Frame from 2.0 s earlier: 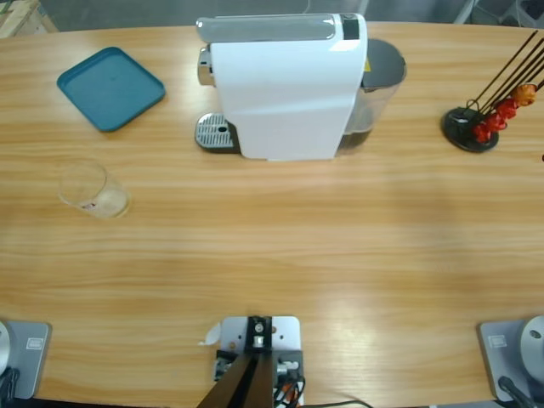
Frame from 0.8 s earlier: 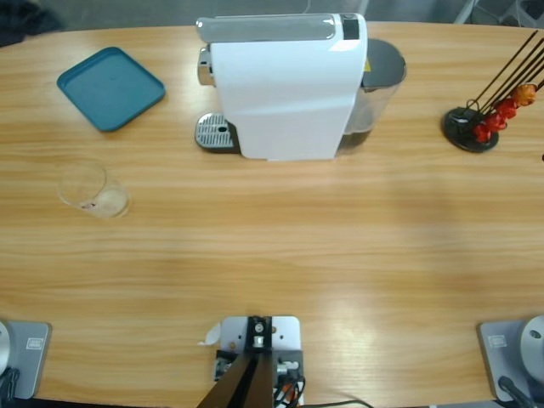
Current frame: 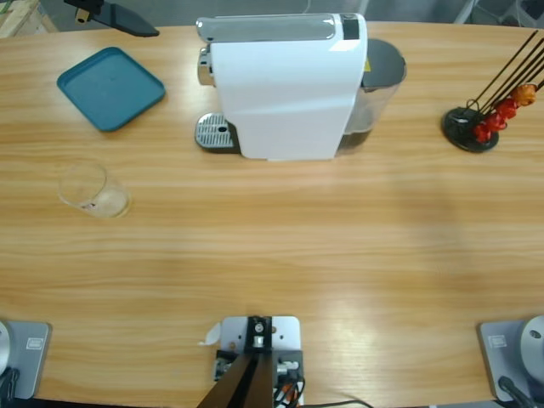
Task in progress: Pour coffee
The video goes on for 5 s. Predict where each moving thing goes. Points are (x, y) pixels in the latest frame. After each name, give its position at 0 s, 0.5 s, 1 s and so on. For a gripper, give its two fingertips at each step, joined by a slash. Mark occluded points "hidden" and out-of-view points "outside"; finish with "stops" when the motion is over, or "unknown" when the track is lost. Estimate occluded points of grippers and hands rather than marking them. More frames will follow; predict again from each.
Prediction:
silver coffee machine lid: (266, 28) (266, 28) (266, 28) (266, 28) (271, 27) (293, 21) (315, 15) (329, 12) stops
robot's left gripper: (139, 22)/outside (171, 8)/outside (177, 10)/outside (188, 13)/(188, 13) (187, 10)/(187, 10) outside outside outside/(94, 50) (5, 93)/(24, 175) stops
robot's right gripper: outside outside outside outside outside outside outside outside (523, 100)/outside (518, 98)/outside (531, 99)/outside

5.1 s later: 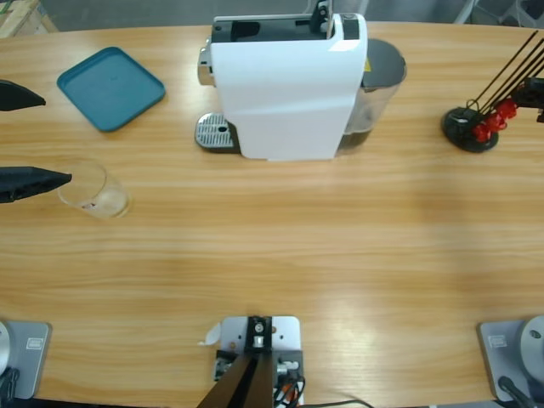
orange coffee capsule: (524, 94) (520, 92) (526, 86) (537, 73) hidden (518, 4) hidden (203, 12) (235, 16) (234, 15) hidden
robot's left gripper: (7, 94)/(26, 173) (7, 95)/(26, 173) (8, 97)/(27, 175) (10, 100)/(29, 178) (15, 111)/(33, 187) outside outside outside outside outside outside
robot's right gripper: (534, 100)/(539, 100) (532, 97)/(532, 97) (542, 92)/(542, 92) outside outside outside outside outside (260, 7)/(260, 7) (252, 6)/(252, 6) (254, 18)/(254, 18)

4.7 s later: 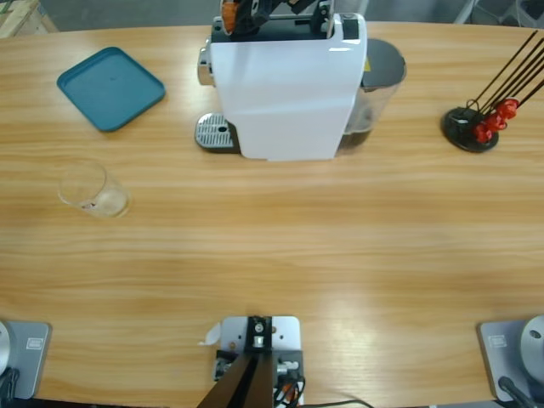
silver coffee machine lid: (331, 12) (332, 12) (332, 12) (332, 12) (332, 12) (332, 12) (328, 12) (324, 12) (316, 12) (306, 11) (285, 13)
robot's right gripper: (250, 9)/(250, 9) (251, 40)/outside (253, 46)/outside (221, 25)/outside (404, 57)/(404, 57) outside outside outside outside outside outside

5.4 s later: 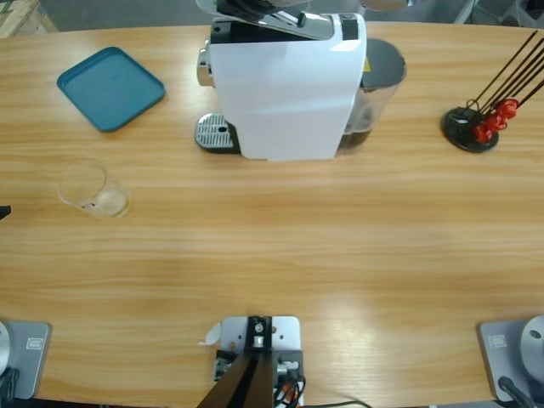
silver coffee machine lid: (265, 14) (265, 20) (266, 28) stops
robot's left gripper: outside outside outside outside outside outside (28, 173)/(63, 210) (39, 170)/(79, 198) (63, 166)/(103, 191) (45, 155)/(86, 182) (49, 158)/(93, 181)
robot's right gripper: outside (231, 8)/(231, 8) (222, 43)/(222, 43) (210, 76)/(280, 49) (410, 104)/(478, 41) (502, 224)/outside (495, 235)/(537, 164) (493, 233)/(534, 160) (491, 228)/(534, 156) (491, 228)/(534, 156) (486, 227)/(529, 156)

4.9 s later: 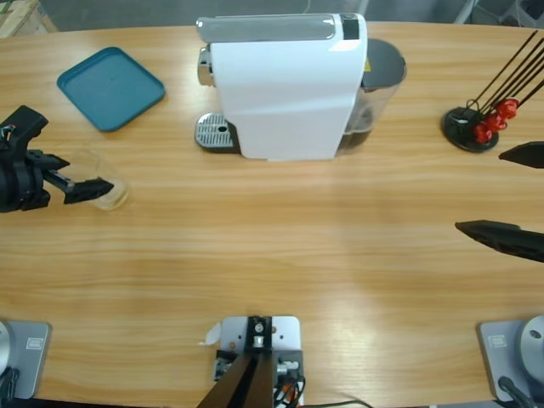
clear glass cup: (93, 179) (92, 178) (92, 177) (92, 175) (92, 175) (92, 175) (92, 175) (91, 175) (103, 169) (160, 133) (178, 111)
robot's left gripper: (51, 161)/(94, 184) (39, 144)/(85, 165) (38, 151)/(85, 166) (33, 145)/(80, 160) (41, 149)/(86, 164) (47, 157)/(91, 171) (61, 159)/(108, 174) (72, 166)/(105, 175) (77, 167)/(100, 173) (149, 109)/(162, 130) (168, 98)/(177, 121)
robot's right gripper: (486, 227)/(529, 156) (478, 220)/(522, 150) (470, 208)/(516, 142) (458, 206)/(505, 140) (450, 205)/(497, 141) (444, 201)/(491, 139) (442, 199)/(488, 138) (436, 199)/(482, 139) (435, 200)/(481, 141) (442, 191)/(488, 135) (441, 180)/(487, 127)

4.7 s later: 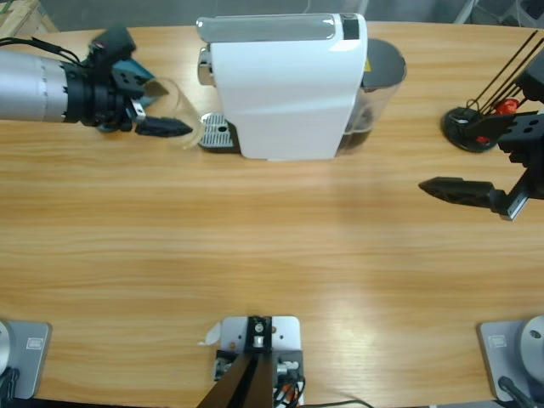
clear glass cup: (172, 114) (182, 110) (191, 110) (201, 111) stops
robot's left gripper: (159, 95)/(170, 117) (174, 92)/(182, 114) (183, 91)/(191, 112) (198, 93)/(204, 115) (198, 78)/(211, 117) (196, 78)/(211, 121) (165, 64)/(185, 108) (124, 105)/(146, 153) (67, 108)/(97, 153) (71, 110)/(98, 155) (77, 111)/(105, 155)
robot's right gripper: (443, 185)/(490, 130) (439, 179)/(485, 126) (438, 182)/(483, 131) (438, 184)/(483, 132) (437, 184)/(482, 133) (436, 188)/(480, 136) (437, 188)/(481, 137) (467, 175)/(518, 124) (489, 68)/(531, 45) outside outside

